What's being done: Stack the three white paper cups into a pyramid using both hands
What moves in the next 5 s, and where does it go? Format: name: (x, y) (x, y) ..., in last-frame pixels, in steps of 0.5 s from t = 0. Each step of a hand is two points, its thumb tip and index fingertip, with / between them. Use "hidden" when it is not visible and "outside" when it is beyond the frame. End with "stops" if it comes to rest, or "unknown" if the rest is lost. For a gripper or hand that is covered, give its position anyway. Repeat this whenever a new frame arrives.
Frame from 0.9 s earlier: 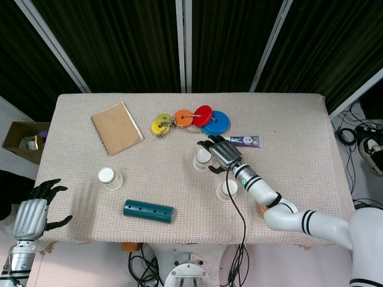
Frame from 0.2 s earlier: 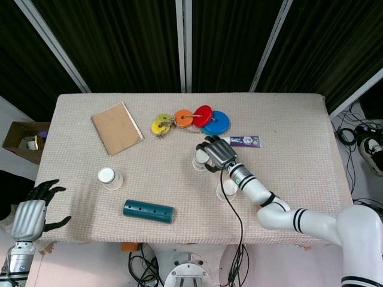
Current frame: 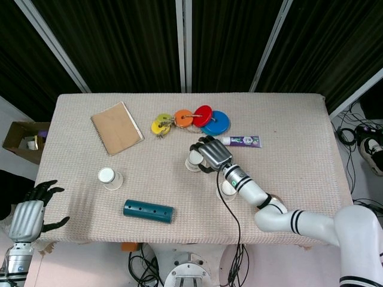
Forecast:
white paper cup: (194, 161) (174, 167) stops
white paper cup: (111, 178) (111, 178) (111, 178) (111, 178) (111, 178) (124, 172) (145, 165) (151, 166) stops
left robot hand: (69, 218)/(64, 190) (67, 219)/(62, 191) (80, 207)/(78, 178) (99, 197)/(101, 169) (109, 189)/(113, 164) (119, 180)/(122, 161) (141, 171)/(144, 152) (147, 172)/(151, 153) (148, 172)/(153, 154) (146, 174)/(152, 152) (136, 174)/(142, 147)
right robot hand: (199, 166)/(190, 149) (178, 172)/(168, 156) (191, 170)/(176, 143) (239, 171)/(231, 140) (269, 173)/(265, 140) (272, 175)/(269, 141) (275, 174)/(273, 141) (276, 174)/(275, 141) (277, 175)/(276, 141) (276, 177)/(273, 144) (266, 187)/(259, 155)

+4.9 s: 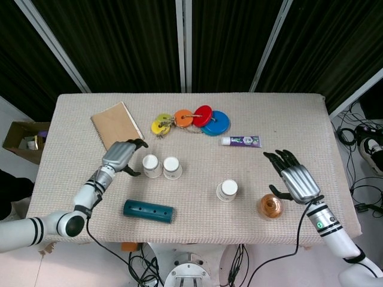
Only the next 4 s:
white paper cup: (227, 190) (227, 190) (227, 190) (223, 188) (188, 171) (168, 164) (160, 161) stops
left robot hand: (140, 173)/(147, 146) (118, 178)/(122, 149) (102, 182)/(103, 151) (94, 185)/(94, 154) (91, 193)/(90, 162) (87, 198)/(86, 167) (86, 200)/(84, 169) stops
right robot hand: (270, 186)/(264, 153) (251, 193)/(240, 164) (235, 198)/(220, 174) (229, 194)/(218, 176) (194, 176)/(181, 160) (172, 168)/(159, 152) (163, 165)/(149, 148) (162, 165)/(147, 148) (162, 164)/(144, 145)

